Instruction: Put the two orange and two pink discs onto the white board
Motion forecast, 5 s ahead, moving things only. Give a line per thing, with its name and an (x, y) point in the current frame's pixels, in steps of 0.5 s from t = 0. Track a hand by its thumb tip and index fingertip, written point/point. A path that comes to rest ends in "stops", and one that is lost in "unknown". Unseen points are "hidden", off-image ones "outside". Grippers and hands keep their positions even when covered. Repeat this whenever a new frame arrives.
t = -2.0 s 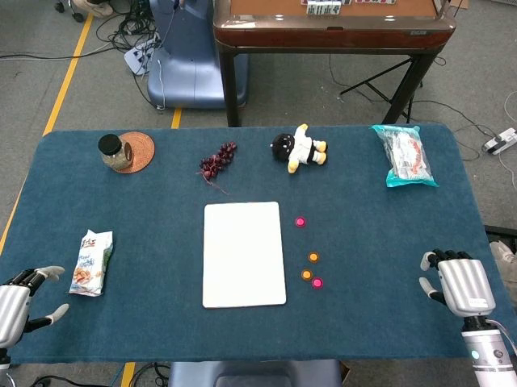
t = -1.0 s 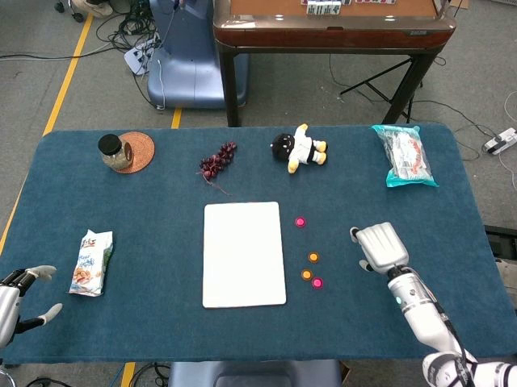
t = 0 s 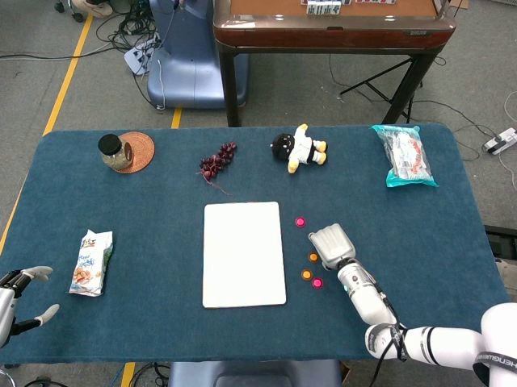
orange disc: (313, 257) (313, 257) (313, 257) (308, 258) (292, 256) hidden hidden (260, 281) stops
right robot hand: (323, 263)/(314, 244) (317, 263)/(310, 248) (315, 263)/(309, 251) (310, 263)/(305, 252) (288, 263)/(283, 253) (263, 277)/(256, 268) (265, 283)/(253, 270) (278, 278)/(263, 255) (302, 277)/(288, 255) (309, 281)/(293, 259) (305, 284)/(285, 259)

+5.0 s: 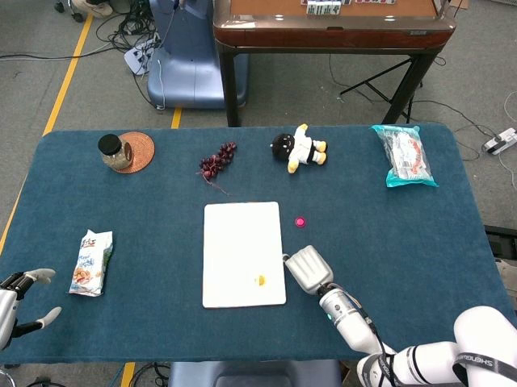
orange disc: hidden hidden hidden (307, 268) (307, 268) (307, 268) (307, 268) hidden hidden (305, 268) (278, 275)
right robot hand: (305, 284)/(285, 259) (304, 282)/(281, 253) (307, 277)/(287, 247) (314, 273)/(294, 241) (316, 276)/(300, 250) (313, 276)/(298, 253) (312, 276)/(297, 253) (311, 274)/(299, 257) (310, 273)/(302, 261) (308, 274)/(301, 263) (281, 281)/(274, 270)

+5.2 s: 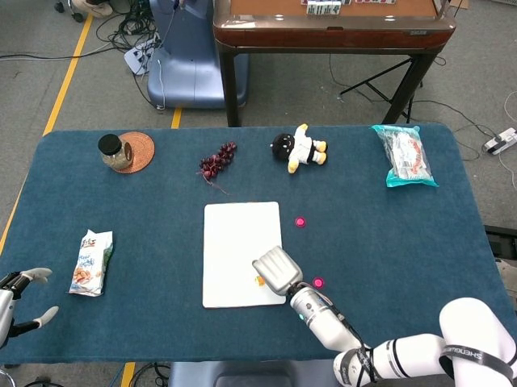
orange disc: (264, 279) hidden hidden (241, 284) stops
pink disc: (317, 283) (317, 283) (317, 283) (317, 283) hidden (317, 283) (317, 283) (318, 284) (318, 285) (310, 278) (288, 255)
right robot hand: (268, 284)/(261, 273) (250, 288)/(241, 278) (250, 287)/(235, 271) (276, 283)/(257, 260) (316, 285)/(297, 259) (330, 294)/(313, 267) (330, 294)/(314, 270) (327, 293)/(313, 273) (323, 292)/(313, 277) (315, 285)/(305, 270) (293, 262)/(284, 247)

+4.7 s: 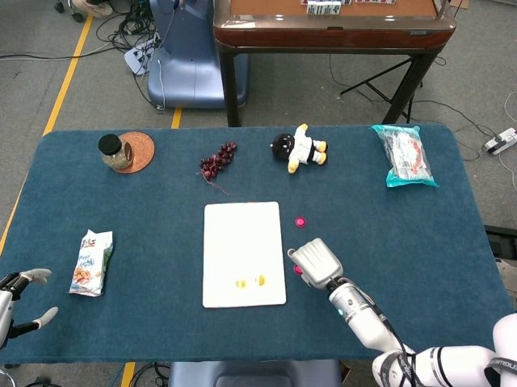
pink disc: (299, 269) (281, 245) (267, 236) (260, 234) stops
right robot hand: (304, 277)/(294, 261) (285, 252)/(277, 238) (271, 244)/(263, 229) (271, 243)/(258, 214) (280, 239)/(270, 214) (307, 230)/(299, 205) (308, 233)/(300, 209) (307, 233)/(300, 209) (304, 231)/(298, 209) stops

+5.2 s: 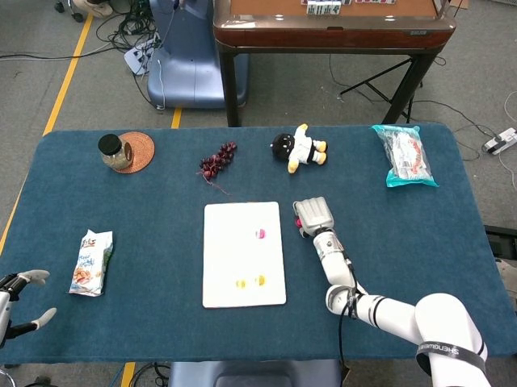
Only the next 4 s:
pink disc: (300, 222) (298, 222) (284, 226) (258, 232) (246, 235) (244, 240) stops
left robot hand: (55, 309)/(48, 273) (55, 309)/(48, 273) (55, 309)/(48, 273) (54, 309)/(47, 273) (53, 309)/(45, 273) (53, 309)/(45, 274) (55, 310)/(48, 274) (60, 309)/(54, 273) (65, 309)/(61, 271)
right robot hand: (302, 230)/(297, 214) (300, 230)/(296, 216) (286, 233)/(282, 219) (261, 239)/(255, 225) (250, 242)/(244, 227) (250, 246)/(238, 220) (271, 243)/(258, 213) (329, 246)/(322, 221) (402, 266)/(403, 243)

